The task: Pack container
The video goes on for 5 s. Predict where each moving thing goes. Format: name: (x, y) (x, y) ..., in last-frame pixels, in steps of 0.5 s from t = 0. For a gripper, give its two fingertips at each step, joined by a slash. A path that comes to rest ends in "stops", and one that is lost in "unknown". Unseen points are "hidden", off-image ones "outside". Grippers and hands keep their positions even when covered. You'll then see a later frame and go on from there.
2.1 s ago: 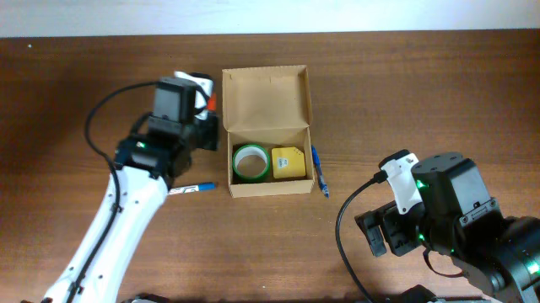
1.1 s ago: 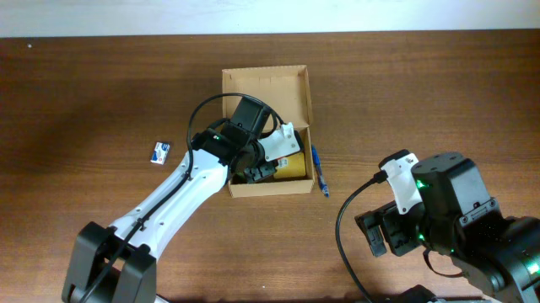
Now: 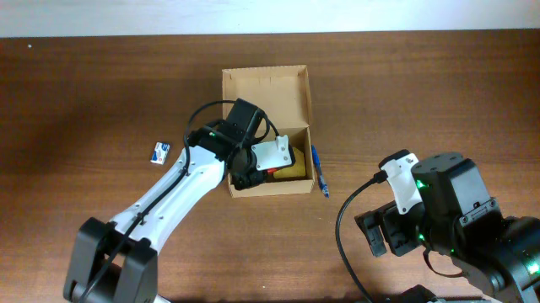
robot's left gripper: (260, 165)/(263, 175) (260, 171)/(263, 181) (259, 168)/(263, 183) (259, 168)/(263, 183) (262, 152)/(267, 170) (250, 147)/(250, 147) (198, 134)/(198, 134) (146, 149)/(167, 155) (136, 151)/(168, 156) (143, 148)/(173, 152) (147, 144)/(176, 148)

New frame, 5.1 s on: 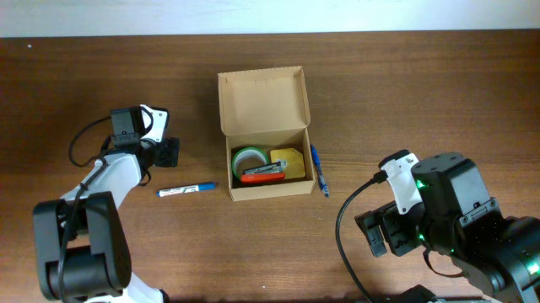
small blue and white staple box: hidden hidden hidden hidden hidden hidden (194, 102) (233, 117) hidden hidden hidden
robot's left gripper: (147, 144)/(176, 148) (150, 146)/(177, 150) (155, 146)/(180, 149) (154, 149)/(177, 151) (158, 152)/(169, 152) (160, 156)/(169, 156) (165, 117)/(174, 119) (239, 114)/(248, 120) (254, 143)/(260, 151) (253, 152)/(257, 160) (255, 154)/(259, 163)

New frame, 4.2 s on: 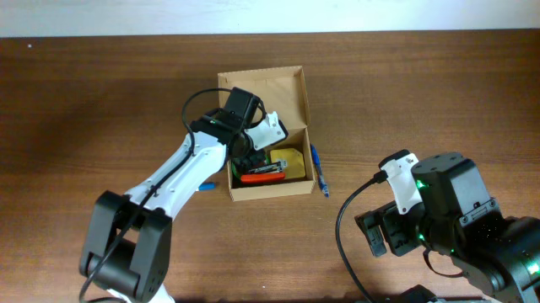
robot's left gripper: (253, 148)/(258, 156) (254, 153)/(257, 161) (254, 149)/(261, 169) (256, 139)/(265, 158) (245, 107)/(259, 129) (212, 143)/(232, 160) (207, 153)/(228, 168) (204, 152)/(227, 167) (201, 150)/(224, 165) (198, 148)/(227, 166) (190, 143)/(235, 171)
robot's right gripper: (358, 220)/(404, 197) (358, 220)/(404, 197) (358, 220)/(404, 197) (358, 220)/(404, 197) (358, 220)/(404, 197) (358, 220)/(404, 197) (356, 214)/(402, 191) (341, 194)/(386, 173) (327, 157)/(368, 147) (318, 159)/(357, 151) (307, 154)/(344, 148)

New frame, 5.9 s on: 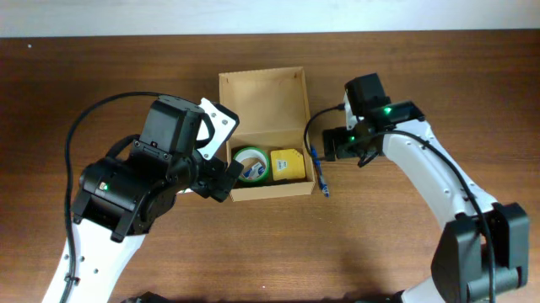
small blue and white staple box: (253, 171) (247, 172) (242, 173) stops
blue ballpoint pen: (320, 171) (320, 171) (320, 171) (320, 171) (320, 171) (321, 170) (321, 171) (328, 159) (325, 132) (291, 133) (265, 146)
open cardboard box: (267, 136) (259, 136) (254, 137) stops
green tape roll: (251, 164) (244, 166) (239, 167) stops
yellow sticky note pad: (288, 164) (281, 166) (276, 167) stops
robot's left gripper: (191, 141)/(236, 169) (191, 141)/(236, 169) (191, 141)/(236, 169) (191, 141)/(236, 169) (191, 141)/(236, 169) (191, 141)/(236, 169) (191, 141)/(236, 169) (187, 137)/(233, 165) (160, 139)/(215, 169) (156, 142)/(212, 172) (149, 164)/(206, 197)
robot's right gripper: (327, 151)/(366, 148) (308, 155)/(344, 151) (310, 162)/(347, 158) (315, 169)/(341, 164) (315, 172)/(335, 167) (316, 178)/(329, 174) (322, 174)/(322, 174) (332, 170)/(333, 170) (333, 126)/(334, 126) (285, 141)/(285, 140) (270, 154)/(270, 153)

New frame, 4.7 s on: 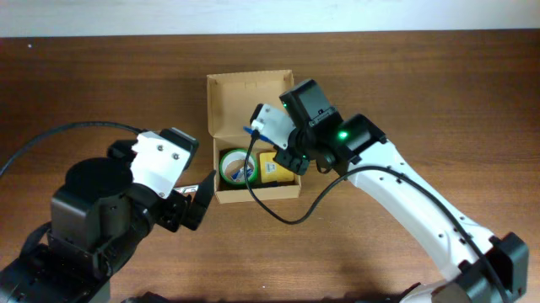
blue ballpoint pen: (272, 142) (261, 149) (250, 155) (251, 153) hidden hidden hidden (256, 149) stops
robot's left gripper: (156, 145)/(212, 174) (132, 182)/(192, 217) (122, 204)/(183, 241) (122, 204)/(183, 241) (122, 204)/(183, 241) (122, 205)/(183, 241) (115, 203)/(178, 237) (115, 198)/(178, 214) (124, 199)/(181, 183) (146, 193)/(196, 175) (146, 198)/(191, 176)
robot's right gripper: (277, 147)/(277, 146) (265, 157)/(265, 156) (255, 155)/(255, 155) (256, 148)/(256, 147) (257, 155)/(256, 138) (256, 155)/(259, 135) (261, 132)/(276, 106) (281, 125)/(319, 94) (310, 131)/(351, 112) (320, 160)/(361, 134) (335, 180)/(377, 148)

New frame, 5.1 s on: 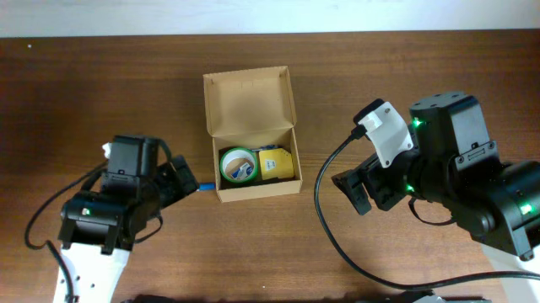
white marker with blue cap: (186, 189) (186, 189) (186, 189) (186, 189) (186, 189) (185, 191) (183, 191) (179, 183) (177, 153) (209, 144) (239, 154)
robot's left gripper: (146, 197)/(188, 174) (156, 206)/(191, 180) (165, 203)/(194, 176) (171, 204)/(196, 177) (172, 206)/(192, 177) (179, 197)/(185, 187) (182, 193)/(183, 192) (181, 199)/(182, 197) (169, 146)/(171, 145) (219, 135)/(221, 135) (248, 147)/(249, 148)

